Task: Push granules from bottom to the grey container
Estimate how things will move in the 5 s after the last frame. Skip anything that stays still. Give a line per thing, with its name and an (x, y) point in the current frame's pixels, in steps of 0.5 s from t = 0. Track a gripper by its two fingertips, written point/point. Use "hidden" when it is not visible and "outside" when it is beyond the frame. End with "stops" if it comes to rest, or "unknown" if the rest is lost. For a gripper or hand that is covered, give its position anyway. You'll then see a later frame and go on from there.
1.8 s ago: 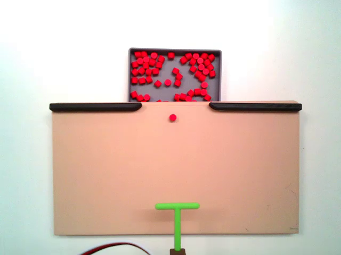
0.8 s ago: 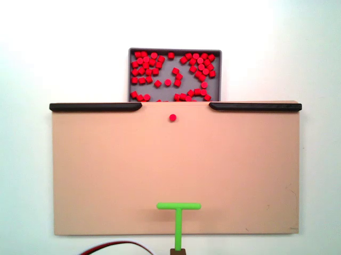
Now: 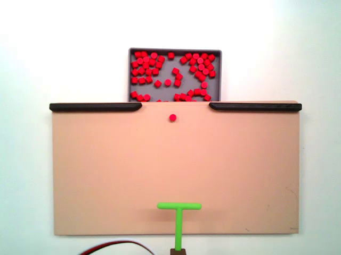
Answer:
red cylindrical granule: (173, 117) (173, 117) (173, 117) (173, 117) (173, 117) (173, 117) (173, 117) (173, 117) (173, 117) (173, 117) (172, 102)
green T-shaped pusher: (178, 237) (177, 237) (174, 237) (172, 231) (169, 222) (172, 213) (178, 203) (176, 190) (174, 175) (173, 173) (170, 142)
robot gripper: outside outside outside (163, 247)/(182, 248) (160, 241)/(179, 242) (163, 231)/(181, 233) (168, 221)/(186, 223) (167, 207)/(184, 208) (165, 191)/(182, 192) (164, 189)/(182, 190) (161, 158)/(178, 159)

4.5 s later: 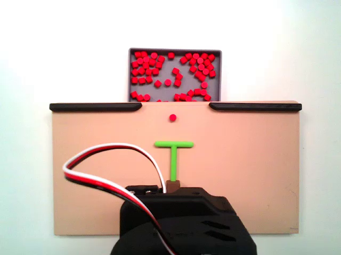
red cylindrical granule: (173, 117) (172, 102) (167, 92) (161, 86) stops
green T-shaped pusher: (173, 173) (170, 142) (169, 119) (170, 107) (171, 140) (172, 194) (176, 231) (182, 236) (182, 239) (174, 239) (172, 239)
robot gripper: (164, 189)/(182, 190) (161, 158)/(178, 159) (160, 133)/(178, 134) (161, 122)/(179, 123) (161, 160)/(181, 161) (161, 215)/(182, 217) (163, 250)/(184, 251) outside outside outside outside

